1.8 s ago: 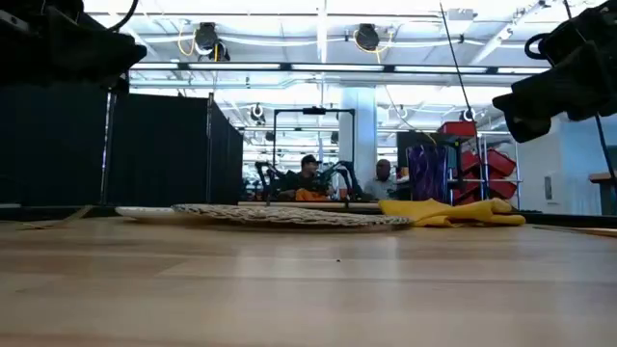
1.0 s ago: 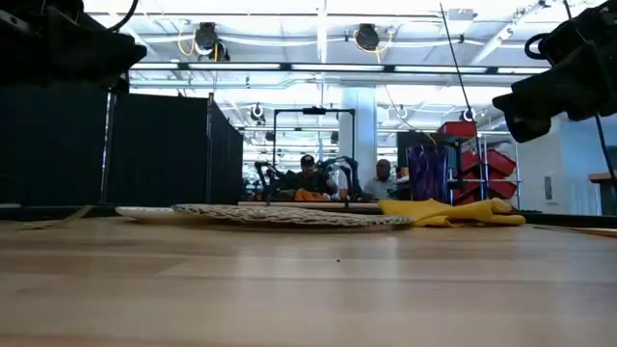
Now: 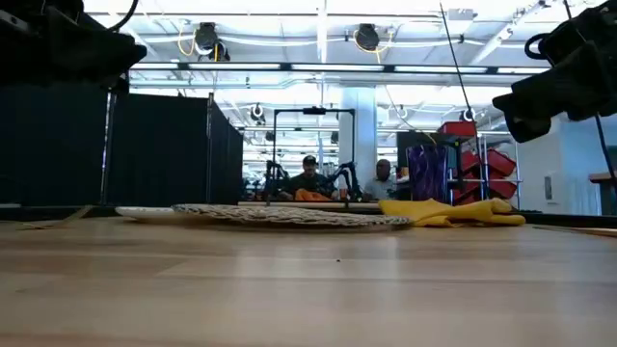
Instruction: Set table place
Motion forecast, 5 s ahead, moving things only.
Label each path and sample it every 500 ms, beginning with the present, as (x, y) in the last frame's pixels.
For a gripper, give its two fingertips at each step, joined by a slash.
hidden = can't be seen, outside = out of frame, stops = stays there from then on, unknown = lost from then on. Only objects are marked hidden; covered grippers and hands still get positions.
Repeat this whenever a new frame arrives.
left gripper: (147, 48)/(145, 54) (147, 45)/(145, 51) (147, 42)/(145, 48) (145, 20)/(149, 30) outside outside outside (227, 28)/(217, 33) (227, 75)/(218, 79) (228, 134)/(220, 136) (229, 193)/(221, 194)
right gripper: (493, 99)/(495, 106) (491, 93)/(494, 100) (490, 87)/(493, 93) (502, 42)/(505, 48) outside outside outside (314, 43)/(318, 55) (324, 46)/(327, 59) (337, 50)/(338, 64) (349, 53)/(350, 68)

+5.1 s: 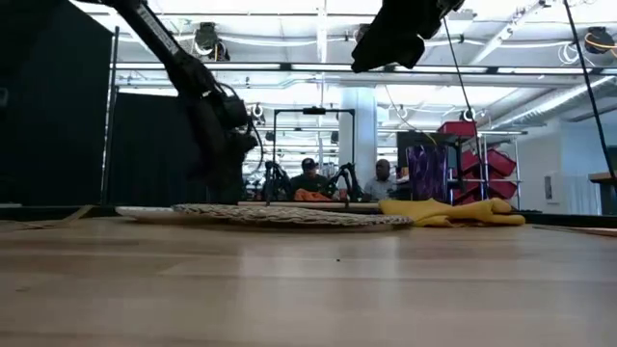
round woven placemat: (292, 216) (301, 217) (316, 219) (339, 226) (364, 234) (384, 240) (385, 240) (351, 261) (316, 279) (308, 282) (308, 282)
yellow cloth napkin: (451, 213) (455, 213) (465, 213) (470, 213) (473, 213) stops
left gripper: (229, 205)/(222, 205) (231, 213)/(222, 213) (237, 215)/(228, 215) (235, 208)/(227, 208) (232, 198)/(224, 198) (245, 192)/(237, 193) (273, 215)/(267, 215) (224, 235)/(217, 235) (210, 197)/(202, 197) (240, 111)/(234, 114) (242, 74)/(239, 79)
right gripper: (352, 54)/(352, 69) (351, 57)/(351, 72) (351, 58)/(351, 72) (367, 80)/(368, 92) (386, 109)/(389, 117) (405, 140)/(409, 146) (409, 129)/(415, 138) (413, 83)/(419, 97) (416, 66)/(421, 81) (407, 83)/(413, 96) (344, 100)/(350, 114)

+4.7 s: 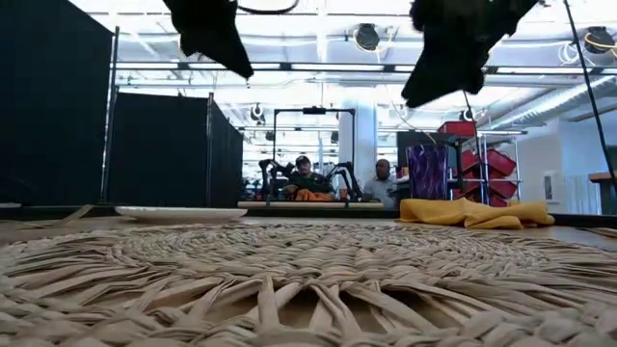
blue and yellow patterned plate: (181, 214) (181, 214) (181, 214) (181, 214) (181, 214) (181, 213) (181, 207) (183, 208) (186, 210) (189, 209) (193, 208)
left gripper: (253, 73)/(248, 78) (235, 75)/(233, 80) (213, 106)/(210, 111) (194, 135)/(189, 139) (187, 150)/(182, 155) (187, 151)/(182, 156) (179, 155)/(174, 160) (169, 161)/(161, 168) (159, 167)/(146, 177) (159, 182)/(149, 188) (159, 197)/(153, 199)
right gripper: (402, 94)/(408, 106) (306, 104)/(311, 120) (262, 137)/(268, 149) (227, 166)/(234, 174) (227, 179)/(234, 186) (216, 204)/(222, 209) (226, 211)/(232, 213) stops

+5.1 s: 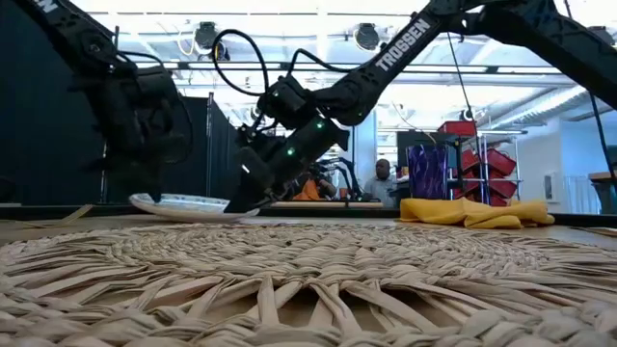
blue and yellow patterned plate: (194, 208) (204, 202) (208, 202) (216, 191) (210, 190) (205, 190) (202, 190) (204, 187) (221, 186) stops
left gripper: (159, 200)/(153, 201) (171, 190)/(165, 190) (175, 188)/(170, 188) (190, 165)/(185, 165) (190, 162)/(185, 162) (190, 162)/(185, 162) (189, 162)/(184, 162) (194, 157)/(190, 158) (202, 152)/(197, 153) (208, 145)/(203, 147) (208, 145)/(203, 147)
right gripper: (224, 212)/(231, 214) (222, 205)/(230, 208) (232, 169)/(238, 176) (265, 176)/(271, 186) (255, 186)/(266, 192) (255, 184)/(263, 188) (255, 185)/(263, 189) (256, 178)/(264, 182) (257, 136)/(265, 145) (276, 145)/(284, 156) (287, 157)/(296, 168)

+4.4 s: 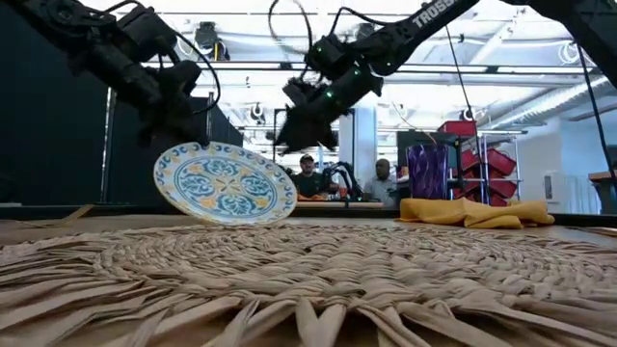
blue and yellow patterned plate: (225, 184) (223, 184) (221, 184) (220, 184) (223, 181) (230, 183) (230, 182) (225, 181) (234, 174) (244, 157) (297, 86)
left gripper: (208, 145)/(203, 147) (208, 145)/(203, 147) (207, 145)/(203, 147) (207, 146)/(202, 147) (214, 138)/(209, 141) (226, 140)/(221, 143) (227, 138)/(222, 141) (227, 135)/(223, 138) (230, 114)/(225, 122) (227, 97)/(220, 107) (223, 94)/(217, 105)
right gripper: (274, 143)/(281, 154) (285, 154)/(294, 165) (296, 166)/(306, 177) (290, 159)/(300, 181) (285, 162)/(294, 183) (273, 151)/(287, 173) (255, 175)/(273, 187) (255, 173)/(270, 181) (263, 162)/(273, 168) (272, 143)/(281, 149) (318, 78)/(327, 85)

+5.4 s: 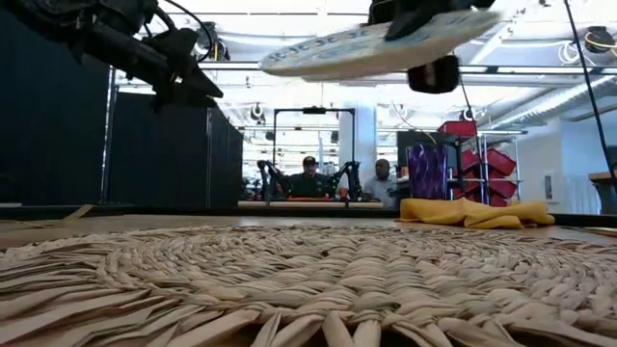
blue and yellow patterned plate: (380, 46) (402, 30) (439, 130) (404, 179) (407, 221) (389, 224) (374, 229) (363, 240) (359, 246) stops
left gripper: (223, 94)/(217, 105) (223, 94)/(217, 105) (223, 94)/(218, 104) (223, 95)/(218, 106) (223, 95)/(217, 107) (223, 95)/(217, 107) (223, 95)/(217, 107) (223, 95)/(217, 107) (220, 98)/(215, 111) (223, 77)/(219, 93) (230, 60)/(227, 77)
right gripper: (385, 39)/(393, 47) (425, 16)/(430, 37) (440, 92)/(447, 118) (418, 137)/(429, 161) (397, 149)/(418, 185) (371, 140)/(407, 194) (355, 159)/(398, 210) (358, 180)/(389, 219) (359, 120)/(373, 148) (398, 57)/(405, 82) (444, 74)/(448, 93)

